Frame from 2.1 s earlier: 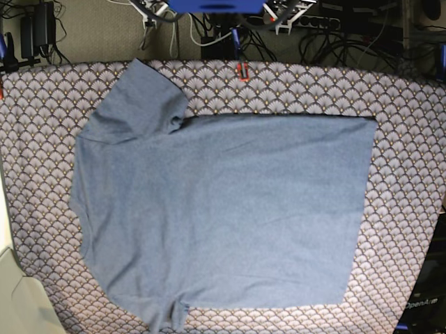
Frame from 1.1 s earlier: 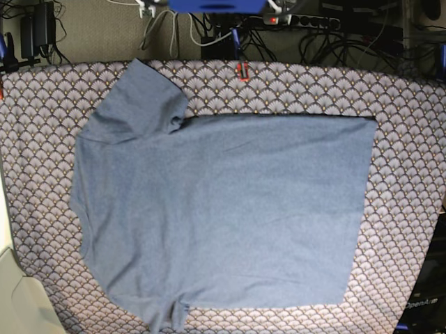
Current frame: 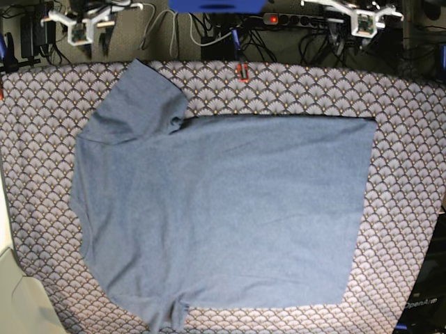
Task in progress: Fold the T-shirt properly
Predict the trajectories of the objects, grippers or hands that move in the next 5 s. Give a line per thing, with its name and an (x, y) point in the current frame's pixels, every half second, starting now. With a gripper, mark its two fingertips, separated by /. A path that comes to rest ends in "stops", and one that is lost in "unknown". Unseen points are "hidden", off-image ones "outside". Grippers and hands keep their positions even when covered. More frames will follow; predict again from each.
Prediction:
blue T-shirt: (212, 205) (212, 205) (212, 205) (212, 205) (212, 205) (212, 205) (212, 205) (213, 205) (214, 205) (215, 211) (216, 221)
robot's left gripper: (348, 54)/(332, 51) (360, 83)/(336, 85) (402, 79)/(381, 85) (407, 78)/(386, 85) (408, 90)/(387, 97) (395, 110)/(378, 121) (377, 123)/(360, 133) (370, 127)/(357, 134) (364, 130)/(363, 130) (382, 133)/(381, 133) (386, 162)/(385, 162)
robot's right gripper: (108, 54)/(94, 56) (127, 101)/(107, 100) (112, 87)/(97, 82) (137, 82)/(123, 78) (142, 79)/(140, 79) (142, 78)/(141, 78) (142, 77)/(141, 77) (143, 77)/(142, 77) (148, 77)/(147, 77) (128, 93)/(127, 93) (119, 155)/(118, 155)

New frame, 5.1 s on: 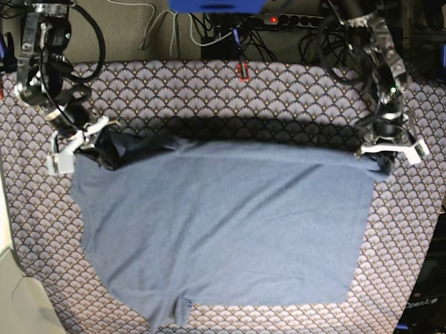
blue T-shirt: (216, 223) (216, 234) (216, 238) stops
robot's left gripper: (383, 169)/(382, 170) (379, 211)/(378, 212) (359, 230)/(358, 231) (368, 228)/(366, 228) (368, 237)/(367, 237) (373, 238)/(364, 239) (376, 234)/(361, 237) (390, 190)/(377, 195) (383, 193)/(370, 199) (375, 188)/(364, 195) (370, 191)/(368, 192)
robot's right gripper: (117, 164)/(116, 165) (104, 202)/(103, 202) (118, 222)/(116, 223) (129, 235)/(128, 236) (144, 247)/(143, 248) (147, 247)/(146, 248) (144, 243)/(129, 254) (91, 221)/(74, 227) (96, 195)/(79, 202) stops

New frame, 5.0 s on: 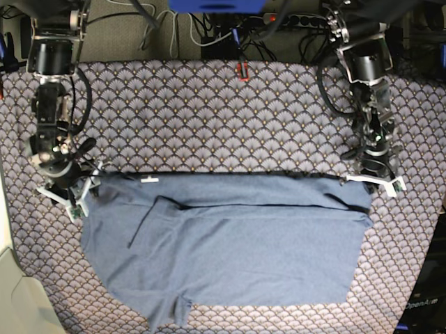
blue T-shirt: (218, 240) (218, 240) (217, 238) (216, 230) (217, 206) (219, 187) (220, 167) stops
robot's left gripper: (370, 191)/(368, 192) (370, 192)/(369, 192) (370, 191)/(369, 192) (374, 186)/(373, 186) (383, 162)/(382, 162) (396, 129)/(395, 130) (396, 113)/(395, 114) (403, 109)/(391, 114) (430, 111)/(412, 123) (435, 163)/(419, 178) (413, 195)/(395, 207)
robot's right gripper: (96, 195)/(79, 201) (91, 186)/(74, 191) (94, 182)/(81, 184) (79, 167)/(78, 167) (89, 132)/(87, 133) (77, 107)/(75, 108) (74, 94)/(72, 95) (79, 89)/(66, 96) (52, 113)/(33, 121) (68, 220)/(50, 226) (114, 245)/(98, 248)

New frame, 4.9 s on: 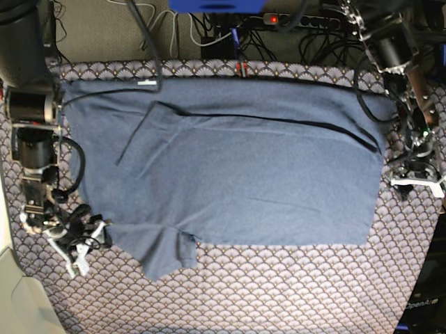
blue T-shirt: (220, 166) (220, 166) (220, 166) (220, 166) (220, 166) (220, 166) (220, 166) (220, 166) (220, 165) (220, 161) (220, 148)
robot's left gripper: (415, 187)/(399, 200) (404, 197)/(386, 208) (407, 205)/(389, 217) (393, 236)/(374, 246) (387, 231)/(367, 239) (373, 224)/(354, 232) (370, 215)/(358, 220) (365, 218)/(364, 218) (364, 215)/(363, 215) (361, 218)/(361, 218) (381, 192)/(380, 193)
robot's right gripper: (110, 244)/(93, 248) (106, 237)/(89, 239) (107, 217)/(94, 219) (103, 216)/(102, 216) (103, 216)/(102, 217) (103, 216)/(102, 217) (103, 216)/(102, 217) (103, 218)/(101, 219) (103, 208)/(101, 209) (92, 202)/(91, 203) (95, 177)/(94, 178)

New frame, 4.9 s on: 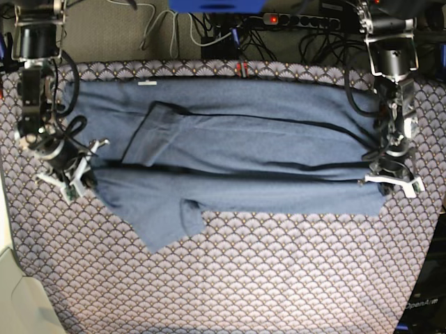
blue T-shirt: (220, 150) (221, 141) (220, 131) (220, 126) (220, 123) stops
robot's left gripper: (382, 197)/(381, 197) (383, 186)/(382, 187) (394, 171)/(393, 171) (393, 156)/(392, 156) (392, 151)/(391, 151) (395, 134)/(384, 139) (394, 132)/(384, 138) (394, 132)/(383, 138) (387, 136)/(376, 141) (385, 140)/(374, 145) (384, 140)/(373, 146)
robot's right gripper: (95, 184)/(94, 185) (91, 165)/(89, 166) (87, 140)/(85, 141) (85, 119)/(84, 120) (87, 109)/(85, 110) (89, 99)/(76, 108) (78, 102)/(66, 111) (77, 153)/(63, 163) (141, 192)/(126, 203) (153, 176)/(139, 185) (147, 173)/(146, 173)

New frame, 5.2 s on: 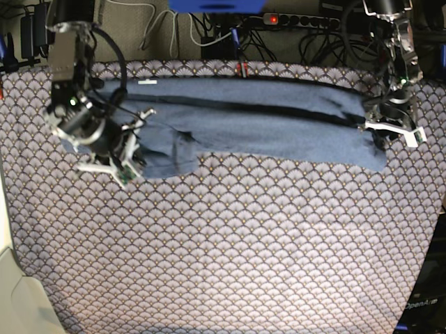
blue T-shirt: (220, 122) (223, 119) (223, 118) (223, 118) (220, 118) (213, 118) (189, 119) (180, 119) (178, 119) stops
robot's left gripper: (384, 140)/(373, 146) (385, 139)/(374, 144) (385, 139)/(374, 145) (385, 138)/(374, 144) (374, 141)/(363, 145) (351, 140)/(347, 141) (250, 163)/(246, 162) (195, 155)/(190, 155) (181, 138)/(171, 135) (190, 161)/(152, 148) (253, 151)/(253, 151)
robot's right gripper: (143, 165)/(141, 166) (126, 112)/(125, 113) (113, 106)/(112, 107) (118, 89)/(112, 93) (119, 90)/(112, 94) (119, 96)/(112, 100) (118, 96)/(112, 100) (118, 98)/(111, 102) (115, 94)/(108, 99) (94, 105)/(87, 109) (77, 116)/(67, 120)

